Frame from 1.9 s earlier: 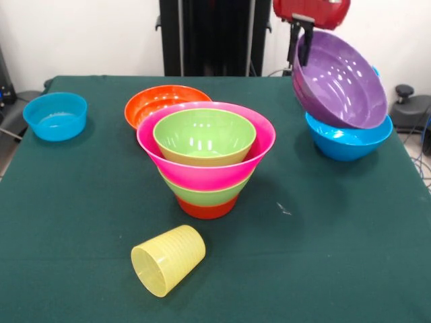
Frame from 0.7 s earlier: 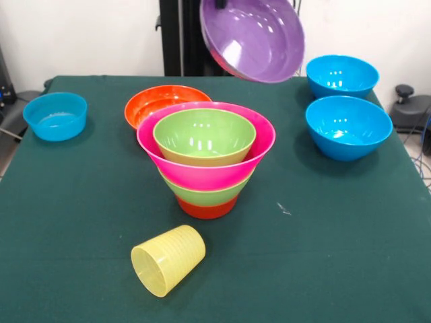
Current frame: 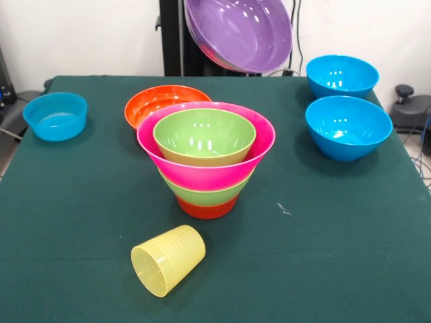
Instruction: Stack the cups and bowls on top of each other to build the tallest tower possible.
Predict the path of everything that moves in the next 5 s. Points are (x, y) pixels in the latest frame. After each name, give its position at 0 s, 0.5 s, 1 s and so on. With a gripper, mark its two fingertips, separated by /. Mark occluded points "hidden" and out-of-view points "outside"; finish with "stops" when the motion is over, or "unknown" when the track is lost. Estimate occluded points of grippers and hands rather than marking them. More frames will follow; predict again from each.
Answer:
purple bowl: (238, 22) (229, 22) (197, 35) (171, 35) (161, 33) (166, 28) (166, 26) (153, 24) (145, 19) (140, 15) (138, 10)
gripper: outside outside (155, 5)/(155, 5) (127, 8)/(127, 8) outside outside outside outside outside outside outside

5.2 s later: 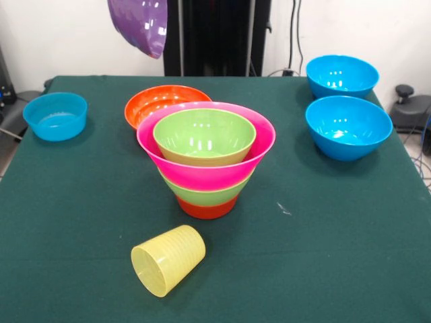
purple bowl: (138, 8) (139, 3) (146, 5) (155, 6) (152, 0) (150, 0) (155, 0) (171, 0) hidden (178, 1) (175, 8)

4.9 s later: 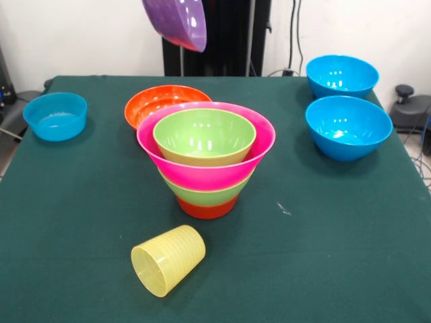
purple bowl: (174, 4) (179, 22) (180, 34) (174, 39) (168, 42) (163, 47) (156, 52) (147, 55) (147, 55) (151, 54) (155, 53)
gripper: outside outside (154, 4)/(154, 4) (151, 7)/(151, 7) (144, 5)/(144, 5) (142, 10)/(142, 10) (139, 19)/(139, 19) (129, 19)/(129, 19) (131, 21)/(131, 21) (135, 18)/(135, 18) (140, 19)/(140, 19)

